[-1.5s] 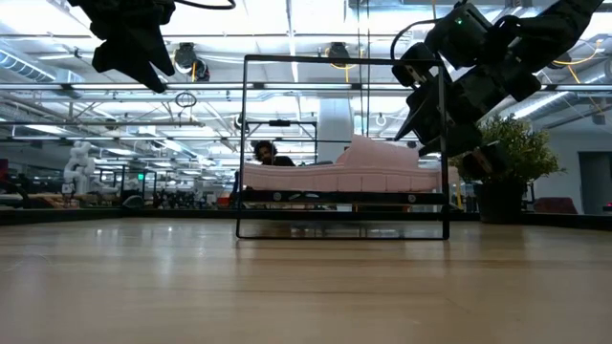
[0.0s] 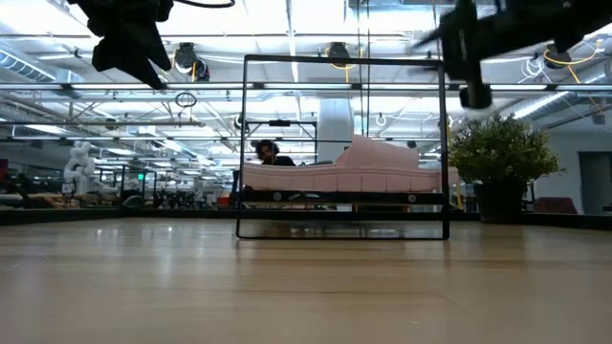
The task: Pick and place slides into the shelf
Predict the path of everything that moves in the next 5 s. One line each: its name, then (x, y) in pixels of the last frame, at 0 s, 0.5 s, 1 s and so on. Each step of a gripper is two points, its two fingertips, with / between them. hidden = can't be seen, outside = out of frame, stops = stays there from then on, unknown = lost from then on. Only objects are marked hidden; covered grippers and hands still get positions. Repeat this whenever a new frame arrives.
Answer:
robot's left gripper: (162, 89)/(170, 73) (164, 6)/outside outside outside outside (133, 52)/(115, 27) (137, 90)/(124, 71) (146, 88)/(129, 67) (147, 89)/(129, 70) (148, 97)/(132, 75) (154, 92)/(142, 72)
robot's right gripper: (412, 52)/(416, 67) outside outside outside outside/(514, 2) (509, 32)/(494, 46) (498, 45)/(486, 57) (498, 47)/(486, 60) (496, 69)/(485, 81) (480, 90)/(473, 98) (480, 92)/(473, 101)

